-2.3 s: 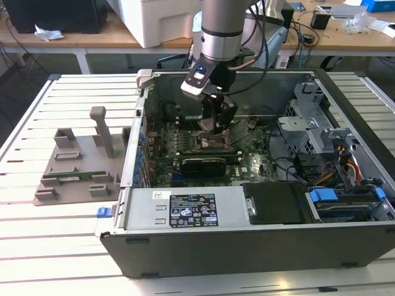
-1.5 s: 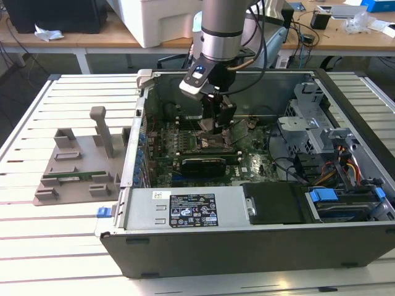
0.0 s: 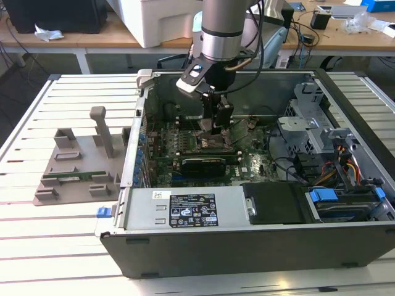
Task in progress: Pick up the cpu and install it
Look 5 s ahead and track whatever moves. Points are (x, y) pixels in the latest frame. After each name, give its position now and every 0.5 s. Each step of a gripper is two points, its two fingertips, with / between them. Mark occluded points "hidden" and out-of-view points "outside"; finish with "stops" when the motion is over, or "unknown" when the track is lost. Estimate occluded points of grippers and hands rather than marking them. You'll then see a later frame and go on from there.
square silver CPU: (210, 125) (210, 125) (210, 126) (210, 130) (211, 133) (211, 135) (211, 138) stops
gripper: (214, 133)/(207, 122) (213, 133)/(208, 122) (211, 134)/(209, 122) (212, 139)/(210, 127) (212, 141)/(210, 129) (213, 143)/(211, 131) (213, 145)/(211, 134) stops

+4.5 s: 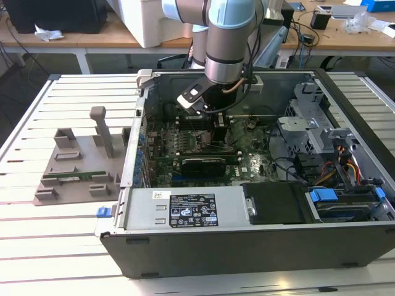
gripper: (213, 147)/(211, 135) (213, 147)/(211, 135) (214, 147)/(211, 134) (214, 143)/(211, 130) (212, 141)/(211, 134) (210, 139)/(210, 139) (210, 140)/(210, 140) (212, 139)/(212, 139) (213, 135)/(213, 135) (215, 134)/(215, 134) (218, 133)/(218, 133)

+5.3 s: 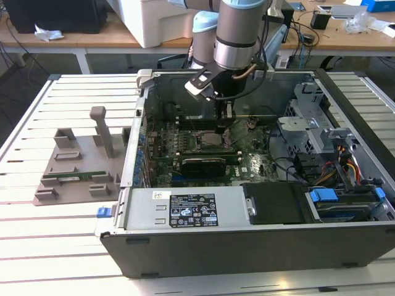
gripper: (219, 132)/(219, 132) (219, 128)/(219, 128) (220, 123)/(220, 123) (221, 116)/(221, 116) (221, 115)/(221, 115) (221, 115)/(221, 115) (221, 115)/(221, 115) (228, 115)/(228, 115) (238, 115)/(238, 114) (244, 114)/(244, 114) (250, 114)/(250, 114)

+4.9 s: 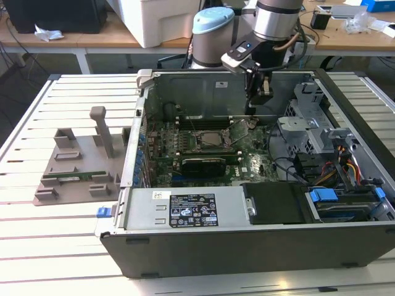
gripper: (249, 114)/(249, 114) (252, 116)/(252, 116) (254, 119)/(254, 118) (254, 121)/(254, 120) (253, 123)/(253, 123) (253, 126)/(253, 126) (252, 128)/(252, 128) (251, 128)/(251, 128) (248, 128)/(248, 128) (245, 128)/(245, 128) (241, 128)/(241, 128)

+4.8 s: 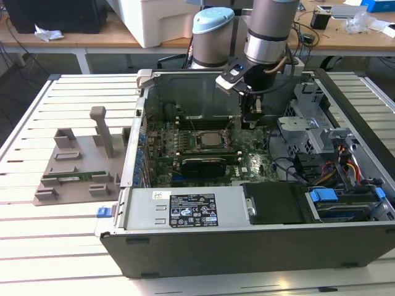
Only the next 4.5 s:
hinged metal CPU socket cover: (232, 128) (230, 128) (224, 129) (216, 131) (215, 133) (214, 135) (213, 138) stops
gripper: (243, 128)/(243, 128) (239, 128)/(239, 128) (235, 128)/(235, 128) (230, 128)/(230, 128) (225, 129)/(224, 128) (220, 129)/(220, 129) (216, 129)/(216, 129) (211, 129)/(211, 129) (208, 129)/(208, 129) (205, 130)/(205, 129)

